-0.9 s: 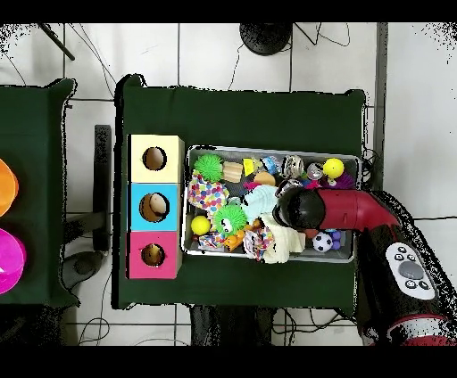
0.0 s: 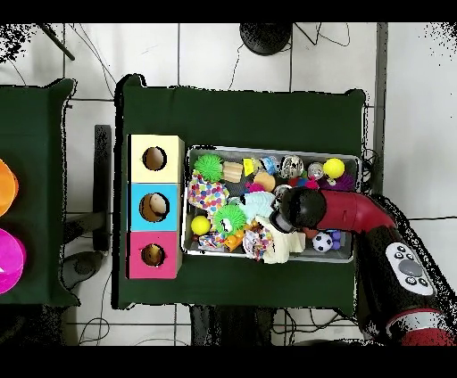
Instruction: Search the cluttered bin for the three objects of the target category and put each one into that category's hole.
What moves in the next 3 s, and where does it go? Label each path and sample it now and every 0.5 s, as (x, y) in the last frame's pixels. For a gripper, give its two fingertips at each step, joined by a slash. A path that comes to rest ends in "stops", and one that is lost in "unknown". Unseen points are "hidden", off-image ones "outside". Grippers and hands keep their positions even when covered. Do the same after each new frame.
light blue cloth: (258, 205) (248, 206) (235, 208) (222, 210) (200, 214) (178, 217) (138, 223)
cream cloth: (281, 240) (278, 240) (258, 245) (238, 250) (236, 251) (239, 247) (239, 247)
polka-dot cloth: (258, 242) (255, 244) (238, 248) (221, 251) (219, 253) stops
multicolored pom-pom toy: (258, 192) (245, 188) (240, 186) stops
gripper: (286, 214)/(286, 214) (265, 222)/(265, 222) (237, 226)/(237, 226) (209, 233)/(209, 233) (180, 239)/(180, 239) (156, 233)/(156, 233) (141, 232)/(141, 232)

